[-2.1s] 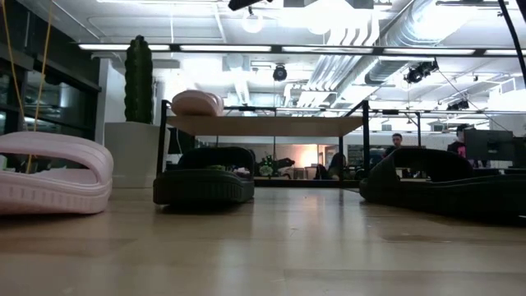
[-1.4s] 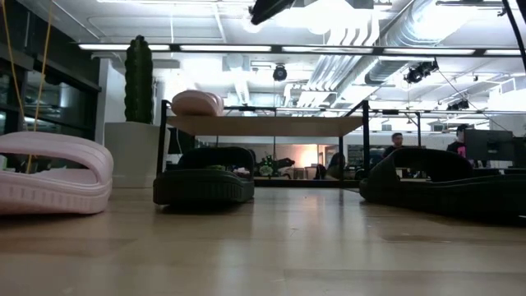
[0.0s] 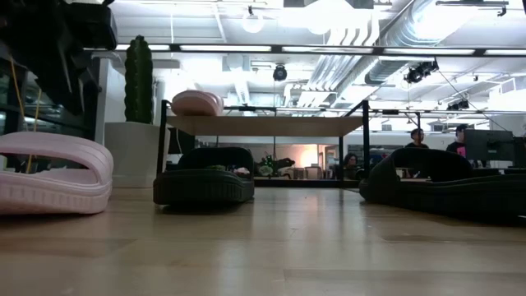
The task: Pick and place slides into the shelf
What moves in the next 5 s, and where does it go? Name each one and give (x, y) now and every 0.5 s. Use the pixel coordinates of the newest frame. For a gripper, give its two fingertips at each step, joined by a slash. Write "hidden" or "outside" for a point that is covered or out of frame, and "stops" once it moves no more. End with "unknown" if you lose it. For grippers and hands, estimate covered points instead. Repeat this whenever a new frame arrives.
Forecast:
pink slide sandal: (43, 174) (43, 174) (43, 174) (43, 174) (43, 174) (44, 173) (49, 163) (59, 115) (103, 37) (157, 5) (178, 4)
robot's left gripper: (80, 98)/(68, 81) (70, 121)/(55, 96) (64, 132)/(49, 102) (62, 144)/(45, 112) (60, 143)/(39, 105) (54, 127)/(48, 117) (58, 112)/(58, 110) (76, 63)/(75, 62) outside outside outside

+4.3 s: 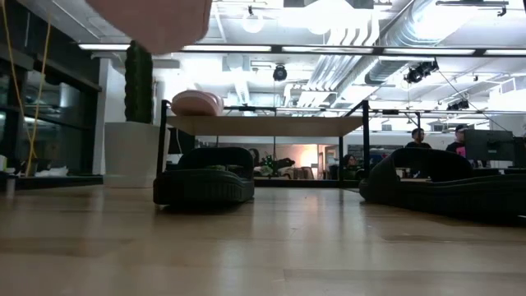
pink slide sandal: (148, 5) (170, 4) (192, 3) (205, 2) (204, 2) (204, 2) (201, 1) (196, 1) (202, 3) (216, 7) (226, 10)

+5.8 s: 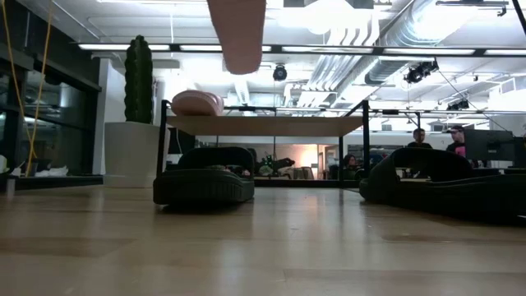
pink slide sandal: (237, 23) (238, 33) (242, 46) (246, 55) (246, 53) (245, 50) (241, 65) (238, 74) (241, 68) (248, 61) (253, 71)
robot's right gripper: outside (246, 6)/(246, 6) (250, 21)/(250, 21) (253, 25)/(252, 25) (250, 28)/(250, 28) (258, 10)/(258, 10) (250, 40)/(250, 40) (242, 52)/(242, 52) (247, 50)/(247, 50) (267, 28)/(267, 27) (267, 48)/(267, 48)

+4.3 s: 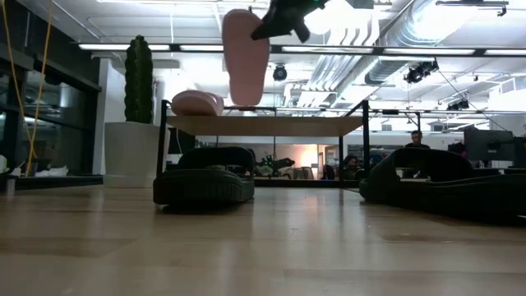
pink slide sandal: (246, 57) (251, 67) (256, 76) (249, 81) (242, 86) (241, 89) (239, 92) (236, 97) (238, 102) stops
robot's right gripper: (255, 35)/(255, 35) (270, 39)/(270, 39) (264, 60)/(264, 60) (256, 66)/(256, 65) (250, 75)/(250, 75) (252, 78)/(252, 77) (245, 91)/(245, 90) (244, 97)/(243, 91) (246, 106)/(244, 95) (240, 101)/(237, 89) (241, 100)/(239, 87)

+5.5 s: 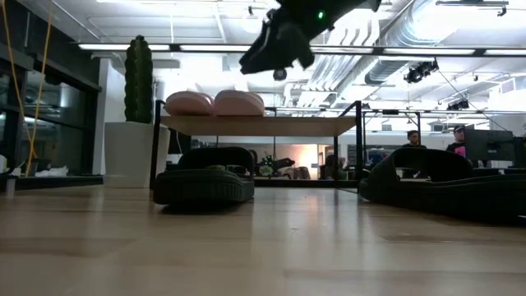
robot's left gripper: outside outside (195, 38)/(193, 28) (204, 33)/(196, 19) (217, 61)/(211, 57) (218, 100)/(212, 99) (230, 119)/(224, 124) (228, 125)/(222, 131) (228, 137)/(223, 146) (229, 131)/(227, 142) (233, 141)/(230, 153)
robot's right gripper: (243, 71)/(242, 63) (268, 67)/(266, 62) (281, 68)/(281, 65) (295, 68)/(300, 64) (299, 47)/(306, 48) stops

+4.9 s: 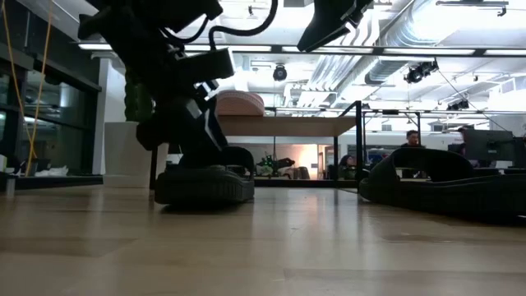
pink slide sandal: (239, 104) (239, 104) (239, 104) (239, 104) (239, 104) (239, 104) (242, 97) (249, 87) (251, 90) (251, 96) (252, 102)
black slide sandal: (206, 177) (206, 176) (206, 176) (205, 173) (207, 157) (214, 123) (233, 67) (254, 15) (258, 6) stops
robot's left gripper: (231, 137)/(228, 148) (235, 137)/(233, 150) (235, 137)/(234, 149) (235, 143)/(235, 144) (236, 139)/(235, 140) (241, 104)/(241, 104) (252, 54)/(252, 55) outside outside outside outside
robot's right gripper: (300, 49)/(306, 51) (300, 49)/(306, 50) (300, 49)/(306, 50) (300, 49)/(306, 50) (300, 50)/(306, 50) (301, 50)/(306, 50) (319, 42)/(325, 40) (333, 11)/(335, 10) outside outside outside

